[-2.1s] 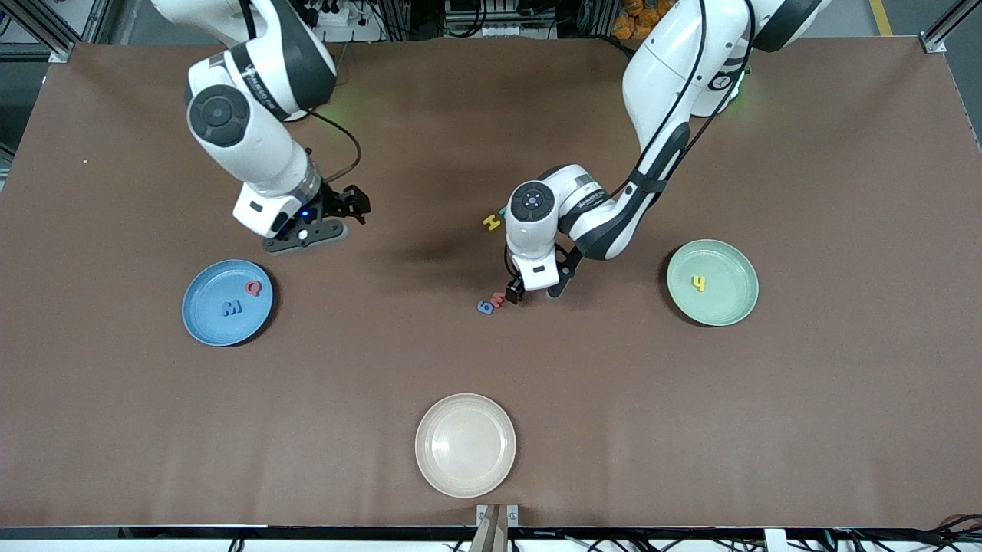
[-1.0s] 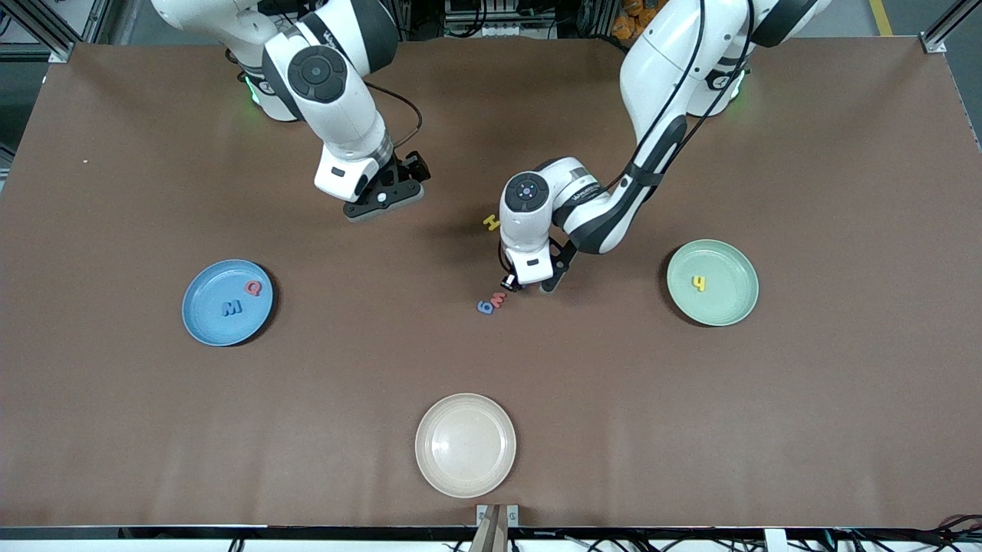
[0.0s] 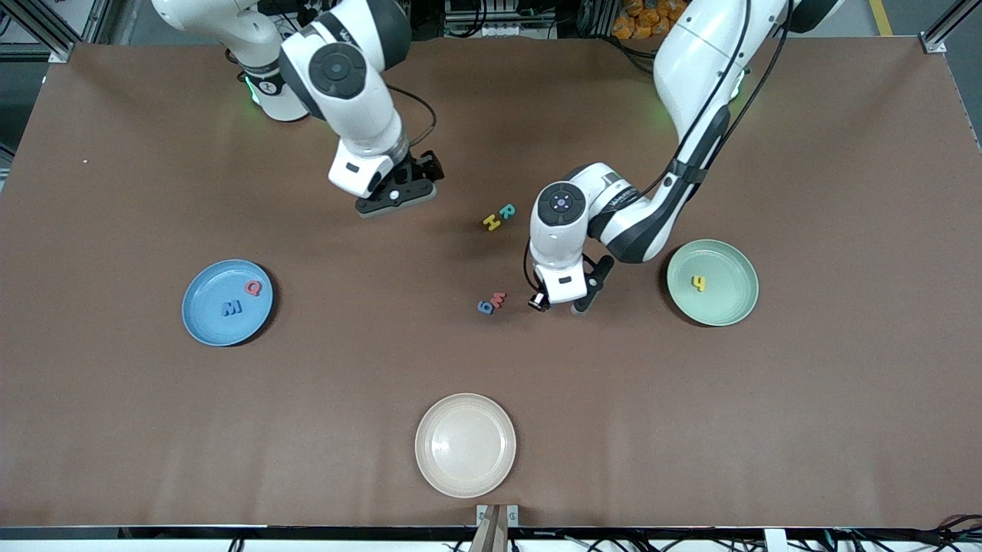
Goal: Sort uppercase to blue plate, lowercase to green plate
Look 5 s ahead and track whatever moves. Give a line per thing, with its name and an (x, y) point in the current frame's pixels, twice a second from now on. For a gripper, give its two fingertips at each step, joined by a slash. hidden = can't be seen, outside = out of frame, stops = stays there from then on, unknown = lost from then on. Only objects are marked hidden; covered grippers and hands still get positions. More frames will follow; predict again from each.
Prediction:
robot's left gripper: (545, 306)/(554, 292) (584, 310)/(594, 295) (630, 317)/(642, 303) (654, 306)/(668, 294) (684, 293)/(702, 285) (696, 287)/(716, 282) (698, 282)/(718, 278) (698, 280)/(718, 276) (698, 279)/(718, 275) (699, 276)/(719, 272) (701, 269)/(721, 267)
robot's right gripper: (386, 202)/(430, 189) (437, 201)/(480, 202) (453, 202)/(492, 215) (469, 186)/(496, 213) (485, 193)/(511, 220) (484, 197)/(511, 219) (480, 203)/(503, 223) (477, 211)/(498, 230) (485, 220)/(494, 228) (451, 232)/(462, 240) (383, 239)/(396, 247)

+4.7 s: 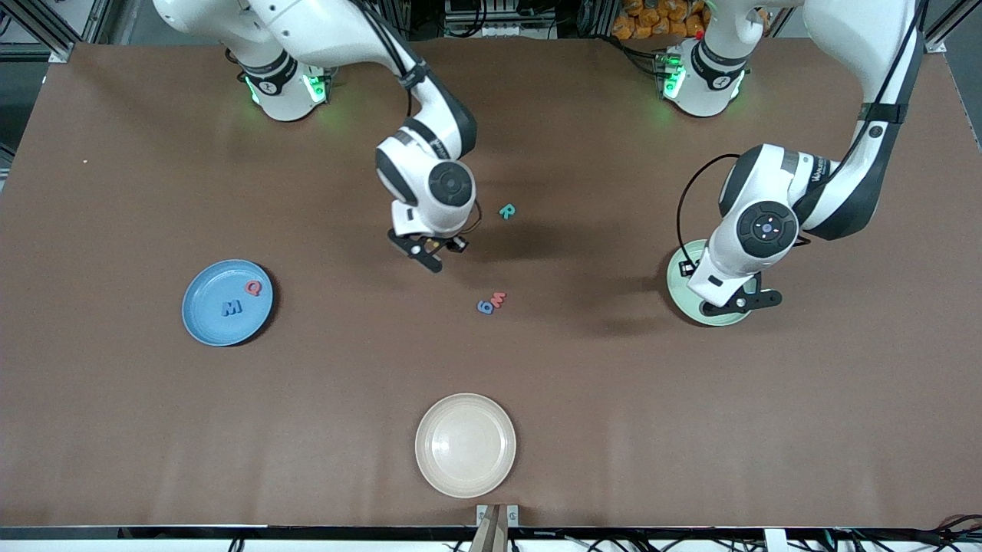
yellow letter H: hidden hidden (303, 267) (281, 286) (258, 305) hidden hidden (256, 307) stops
robot's left gripper: (699, 273)/(719, 270) (702, 269)/(722, 266) (709, 260)/(729, 260) (696, 259)/(735, 258) (677, 271)/(723, 269) (649, 289)/(693, 284) (627, 298)/(670, 289) stops
robot's right gripper: (427, 235)/(438, 243) (352, 244)/(366, 251) (273, 266)/(288, 270) (233, 277)/(247, 279) (227, 279)/(255, 280) (269, 280)/(306, 285) (332, 251)/(371, 261) (416, 191)/(455, 205) (482, 154)/(518, 168) (492, 155)/(523, 169) (500, 167)/(528, 181)

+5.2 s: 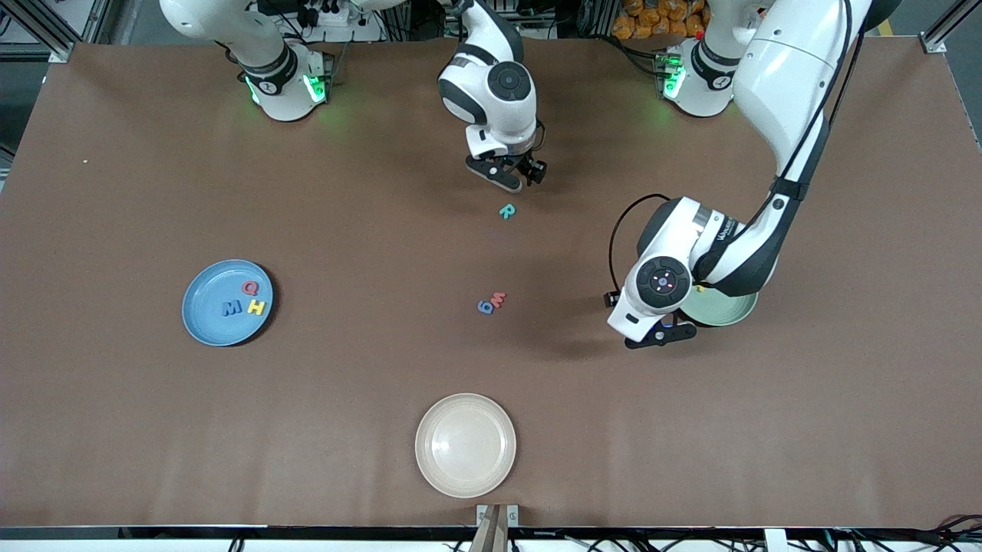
robot's left gripper: (621, 301)/(663, 292) (621, 301)/(663, 292) (620, 301)/(662, 291) (618, 301)/(660, 290) (618, 301)/(660, 291) (617, 301)/(659, 291) (617, 302)/(659, 292) (617, 302)/(659, 292) (617, 302)/(658, 292) (599, 310)/(639, 297) (560, 316)/(599, 304)
robot's right gripper: (502, 168)/(529, 182) (503, 173)/(528, 185) (503, 181)/(528, 193) (502, 190)/(525, 201) (500, 196)/(522, 207) (499, 199)/(519, 210) (500, 201)/(518, 210) (505, 205)/(514, 210) (493, 215)/(502, 220) (437, 256)/(447, 262) (326, 287)/(339, 291)

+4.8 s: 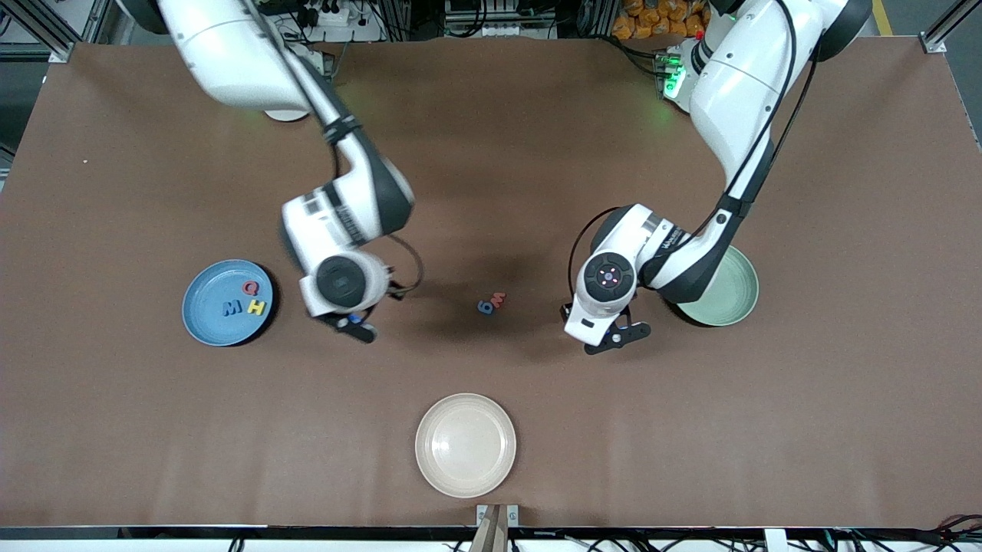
robot's left gripper: (577, 315)/(616, 301) (528, 303)/(568, 296) (495, 277)/(535, 278) (486, 280)/(527, 281) (480, 296)/(521, 303) (475, 297)/(512, 313) (482, 295)/(517, 312) stops
robot's right gripper: (372, 275)/(383, 280) (273, 300)/(286, 303) (205, 305)/(218, 306) (202, 304)/(228, 304) (182, 316)/(229, 315) (132, 311)/(187, 311) (82, 262)/(143, 263) (55, 218)/(119, 219) (66, 219)/(128, 215) stops

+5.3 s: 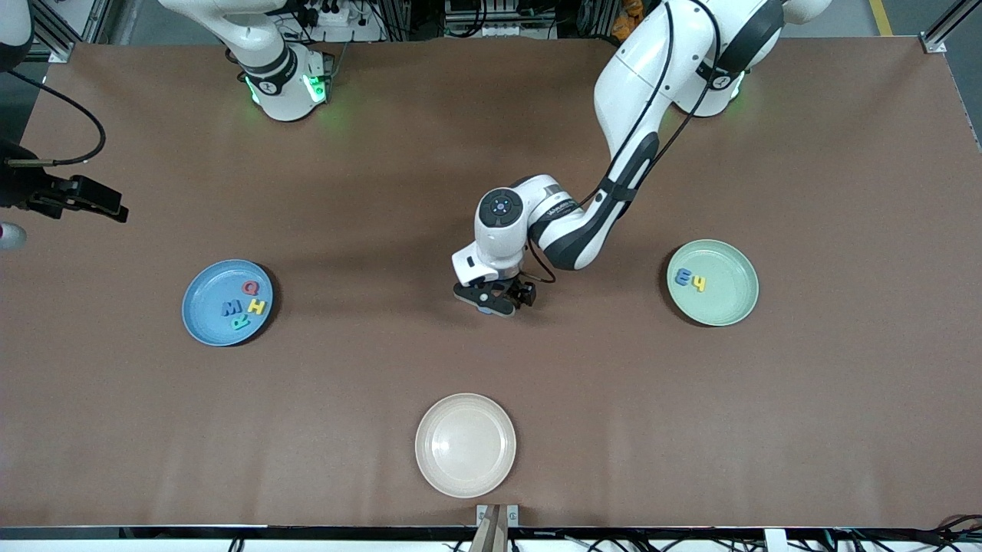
robot's left gripper: (482, 291)/(517, 304) (482, 291)/(516, 304) (490, 298)/(503, 303) (491, 298)/(502, 303) (500, 297)/(511, 301) (526, 304)/(538, 304) (575, 315)/(587, 312) (649, 313)/(662, 310) (668, 284)/(681, 283) (696, 270)/(709, 271) (687, 267)/(729, 276)

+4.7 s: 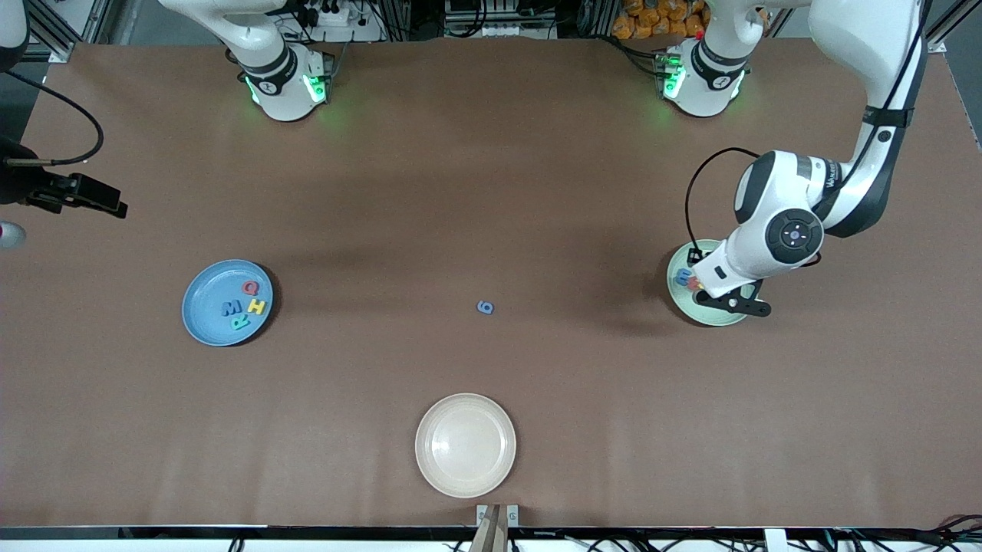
robot's left gripper: (700, 268)/(723, 273) (682, 271)/(726, 281) (650, 288)/(695, 295) (591, 289)/(636, 286) (543, 291)/(584, 275) (511, 308)/(540, 281) (489, 313)/(515, 284) stops

